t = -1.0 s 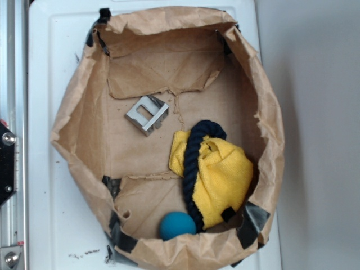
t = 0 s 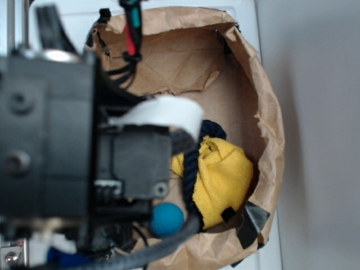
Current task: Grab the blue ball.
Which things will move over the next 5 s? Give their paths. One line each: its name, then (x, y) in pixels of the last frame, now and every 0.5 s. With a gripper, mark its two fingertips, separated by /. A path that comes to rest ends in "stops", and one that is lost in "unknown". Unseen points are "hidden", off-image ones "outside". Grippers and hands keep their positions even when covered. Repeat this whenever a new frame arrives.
blue ball: (166, 220) (168, 220) (168, 220) (168, 220) (168, 220) (168, 220) (168, 220) (168, 220) (166, 219) (164, 218) (159, 217)
black robot gripper: (110, 138)/(107, 188) (111, 107)/(143, 134) (138, 107)/(179, 119) (151, 161)/(195, 175) (152, 181)/(197, 196) (151, 181)/(197, 196) (149, 183)/(195, 196) (149, 189)/(194, 205) (147, 202)/(192, 222) (145, 205)/(190, 224) (142, 206)/(187, 225)

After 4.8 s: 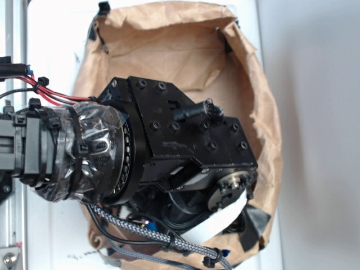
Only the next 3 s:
black robot gripper: (143, 206)/(188, 225) (142, 206)/(185, 224) (144, 206)/(182, 223) (144, 207)/(179, 223) (140, 193)/(176, 208) (131, 163)/(173, 175) (130, 145)/(178, 152)

